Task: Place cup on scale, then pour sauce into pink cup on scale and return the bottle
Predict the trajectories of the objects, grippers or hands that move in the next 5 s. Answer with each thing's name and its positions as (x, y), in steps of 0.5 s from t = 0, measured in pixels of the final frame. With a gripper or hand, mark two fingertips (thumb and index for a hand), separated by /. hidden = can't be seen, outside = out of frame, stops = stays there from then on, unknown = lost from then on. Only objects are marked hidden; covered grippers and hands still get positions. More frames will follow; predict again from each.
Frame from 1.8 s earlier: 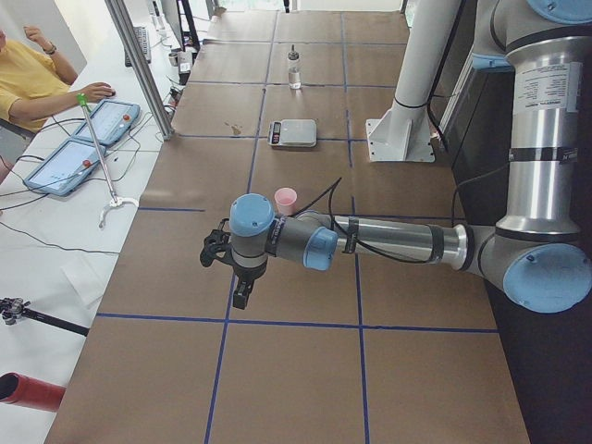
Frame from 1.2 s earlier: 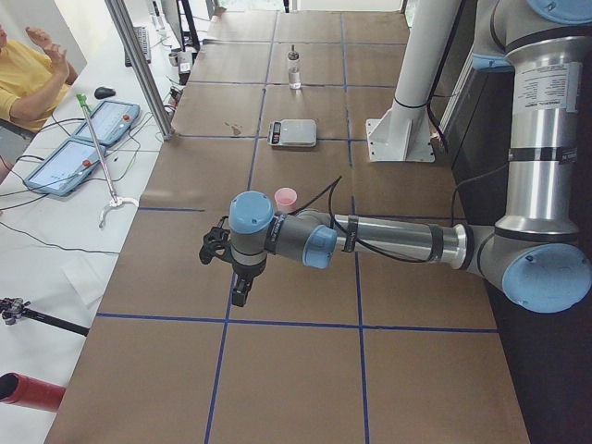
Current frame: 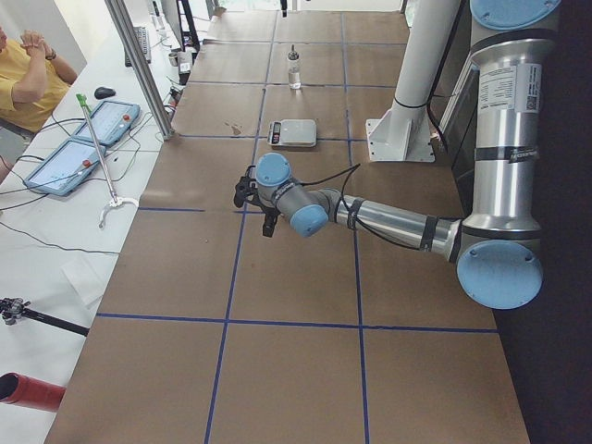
pink cup: hidden hidden (286, 201) (285, 198) (285, 194) (287, 171) (290, 146) (293, 121) stops
hand (seated person's right hand) on the left: (32, 39)/(30, 31) (24, 39)/(21, 31) (17, 39)/(14, 32) (19, 40)/(13, 33) (21, 41)/(13, 34) (22, 40)/(14, 33) stops
robot's left gripper: (270, 231)/(278, 206) (285, 217)/(288, 194) (287, 219)/(289, 198) (289, 216)/(290, 203) (288, 203)/(288, 202) (281, 158)/(281, 157) (291, 123)/(291, 123) (297, 122)/(297, 121) (298, 124)/(298, 123) stops

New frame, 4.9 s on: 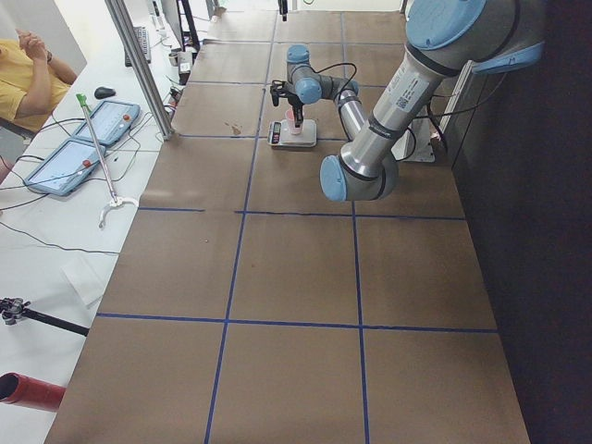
hand (seated person's right hand) on the left: (23, 38)/(17, 31) (23, 38)/(17, 31) (23, 38)/(17, 31) (19, 41)/(17, 32) (19, 42)/(21, 32) (23, 41)/(30, 32) (33, 44)/(43, 36) (50, 51)/(59, 44) (61, 55)/(69, 49) (71, 60)/(78, 53) (74, 62)/(82, 56)
robot's left gripper: (298, 126)/(298, 124) (300, 119)/(299, 109) (285, 123)/(285, 111) (272, 141)/(274, 129) (258, 156)/(263, 143) (245, 177)/(252, 165) (240, 205)/(250, 192) (242, 210)/(252, 196) (242, 208)/(252, 194) (241, 207)/(252, 192) (240, 205)/(252, 188)
robot's right gripper: (286, 22)/(283, 15) (285, 23)/(282, 17) (289, 27)/(286, 21) (305, 40)/(302, 35) (314, 57)/(312, 51) (314, 70)/(313, 61) (310, 70)/(309, 60) (309, 75)/(308, 65) (307, 77)/(306, 67) (302, 77)/(301, 66) (295, 78)/(295, 67)

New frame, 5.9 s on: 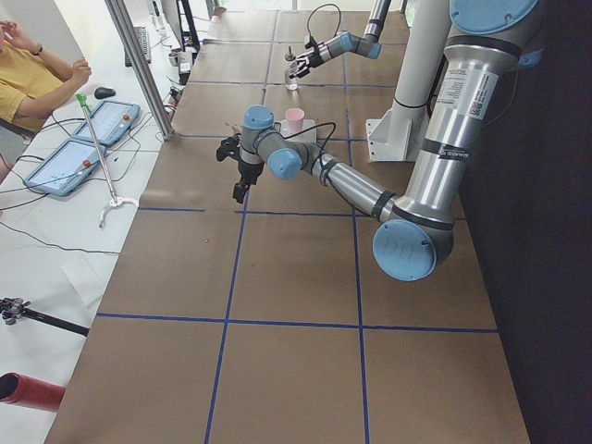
clear glass sauce bottle: (291, 70) (291, 70) (291, 70) (290, 67) (288, 62) (285, 61) (282, 62) (282, 64) (284, 69) (287, 73) (288, 76)
hand (seated person's right hand) on the left: (75, 64)/(83, 58) (70, 62)/(77, 56) (64, 59)/(71, 53) (66, 60)/(72, 54) (73, 63)/(81, 57) (74, 63)/(82, 57) (72, 63)/(80, 57) (64, 61)/(70, 55) (43, 57)/(50, 52) (22, 54)/(30, 49) (17, 54)/(26, 49)
hand (seated person's left hand, with watch) on the right: (6, 33)/(2, 24) (10, 39)/(5, 32) (14, 45)/(9, 39) (16, 47)/(10, 42) (16, 45)/(10, 41) (16, 45)/(11, 41) (17, 46)/(11, 42) (18, 49)/(12, 45) (20, 51)/(14, 47) stops
robot's right gripper: (290, 77)/(291, 67) (287, 81)/(288, 71) (287, 82)/(287, 72) (286, 81)/(285, 74) (284, 75)/(282, 67) (281, 72)/(280, 62) (278, 77)/(277, 65) (278, 79)/(276, 65) (282, 80)/(279, 66) stops

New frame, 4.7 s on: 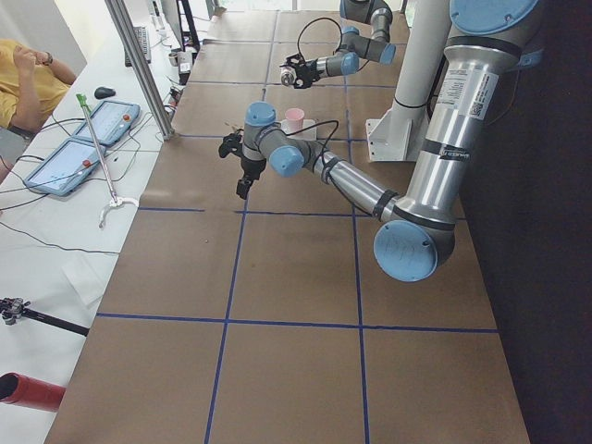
clear glass sauce bottle: (288, 75) (288, 77) (288, 78) (288, 80) (288, 80) (288, 79) (290, 76) (292, 73) (295, 69) (297, 65) (299, 64)
hand (seated person's right hand) on the left: (16, 53)/(24, 48) (18, 54)/(27, 49) (20, 56)/(29, 50) (22, 57)/(31, 51) (22, 58)/(31, 51) (24, 59)/(32, 52) (25, 61)/(34, 54) (27, 63)/(37, 55) (29, 64)/(40, 56) stops
hand (seated person's left hand, with watch) on the right: (22, 54)/(17, 50) (23, 54)/(17, 51) (24, 55)/(17, 51) (25, 55)/(17, 52) (25, 55)/(17, 52) (25, 56)/(17, 54) (26, 57)/(20, 58) (28, 58)/(22, 61) (30, 58)/(25, 62) stops
robot's right gripper: (285, 81)/(281, 67) (284, 81)/(279, 68) (282, 78)/(278, 66) (281, 76)/(277, 65) (281, 75)/(277, 65) (281, 75)/(277, 64) (281, 75)/(278, 62) (286, 83)/(284, 68) (288, 83)/(288, 70) (291, 72)/(293, 63) (292, 75)/(294, 67)

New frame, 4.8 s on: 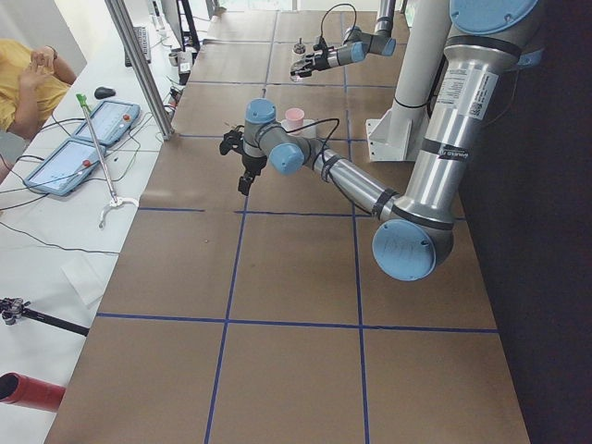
clear glass sauce bottle: (299, 62) (299, 67) (299, 69) (298, 69) (298, 69) stops
hand (seated person's right hand) on the left: (33, 65)/(45, 58) (27, 63)/(38, 57) (25, 63)/(35, 56) (25, 63)/(35, 56) (26, 63)/(35, 55) (24, 62)/(34, 54) stops
robot's right gripper: (291, 73)/(294, 65) (292, 78)/(294, 71) (294, 80)/(296, 73) (294, 81)/(296, 73) (292, 80)/(294, 73) (292, 80)/(295, 73) (292, 82)/(295, 74) (293, 82)/(295, 74) (294, 82)/(297, 72) (299, 80)/(302, 70) (308, 77)/(310, 66)

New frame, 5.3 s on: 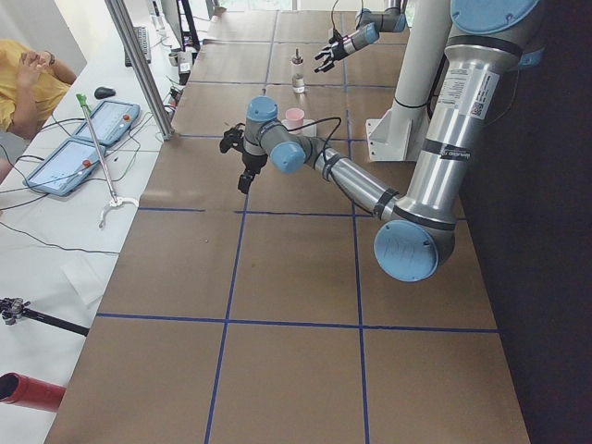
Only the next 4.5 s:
robot's left gripper: (245, 192)/(257, 174) (245, 194)/(257, 176) (245, 196)/(257, 178) (246, 196)/(258, 178) (240, 209)/(254, 191) (218, 243)/(235, 222) (212, 290)/(226, 261) (246, 313)/(256, 282) (252, 313)/(263, 282) (255, 307)/(263, 275)
robot's right gripper: (315, 71)/(316, 59) (317, 65)/(317, 53) (306, 60)/(305, 48) (287, 54)/(286, 42) (270, 39)/(268, 26) (269, 22)/(265, 10) (280, 12)/(275, 3) (284, 12)/(280, 4) stops

